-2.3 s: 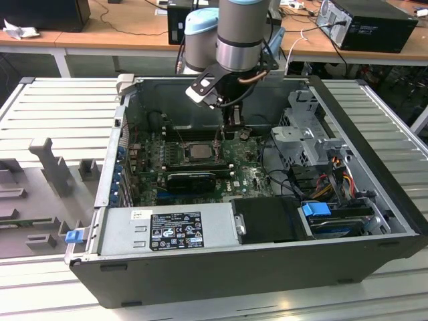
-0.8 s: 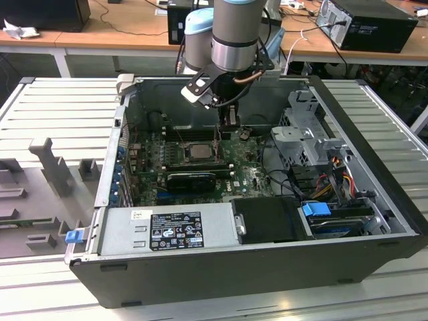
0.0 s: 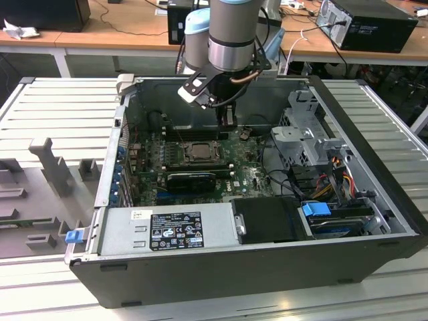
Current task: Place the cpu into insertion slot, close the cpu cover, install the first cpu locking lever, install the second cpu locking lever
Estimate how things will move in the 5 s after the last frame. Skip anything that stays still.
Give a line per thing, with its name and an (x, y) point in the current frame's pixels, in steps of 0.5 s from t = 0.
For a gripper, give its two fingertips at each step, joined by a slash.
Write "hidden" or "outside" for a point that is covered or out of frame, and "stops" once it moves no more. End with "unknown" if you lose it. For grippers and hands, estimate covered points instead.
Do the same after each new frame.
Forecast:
gripper: (222, 138)/(222, 137) (220, 138)/(220, 137) (217, 139)/(217, 139) (212, 143)/(212, 143) (207, 144)/(207, 144) (203, 144)/(203, 144) (200, 144)/(200, 144) (198, 144)/(198, 144) (198, 143)/(198, 143) (198, 142)/(198, 142) (199, 139)/(199, 139)

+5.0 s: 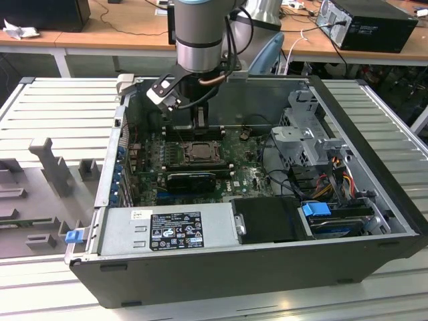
gripper: (199, 139)/(199, 139) (199, 136)/(199, 136) (199, 129)/(199, 129) (199, 124)/(199, 124) stops

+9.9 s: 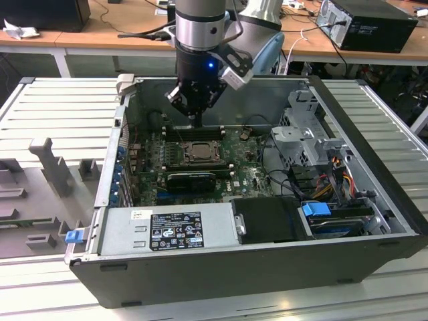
gripper: (196, 125)/(196, 125) (196, 125)/(196, 125) (196, 125)/(195, 125) (194, 125)/(193, 126) (189, 127)/(189, 127) (189, 130)/(189, 130) (189, 134)/(189, 134) (186, 135)/(185, 135) (179, 135)/(179, 135) stops

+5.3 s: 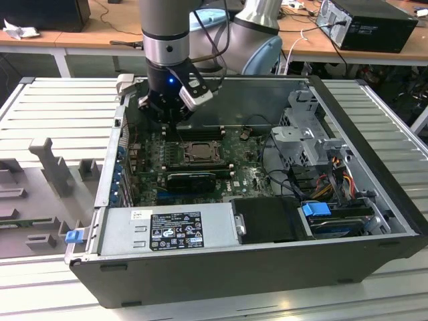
metal cpu locking lever: (177, 132) (177, 132) (177, 132) (178, 131) (181, 131) (183, 130) (184, 130) (198, 136) stops
gripper: (173, 134)/(173, 134) (170, 132)/(170, 132) (168, 130)/(168, 130) (168, 126)/(168, 126) (174, 125)/(174, 125) (178, 125)/(178, 125) (181, 126)/(181, 126) (186, 126)/(186, 126) (194, 127)/(194, 127) stops

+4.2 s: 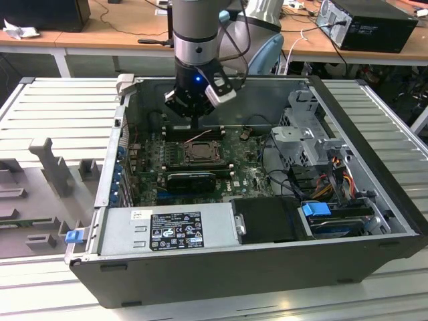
gripper: (194, 127)/(194, 127) (195, 127)/(194, 127) (195, 127)/(195, 127) (195, 127)/(195, 127) (195, 127)/(195, 127) (196, 128)/(195, 128) (198, 128)/(198, 128) (198, 131)/(198, 131) (200, 131)/(200, 131) (204, 133)/(204, 133) (206, 135)/(206, 135)

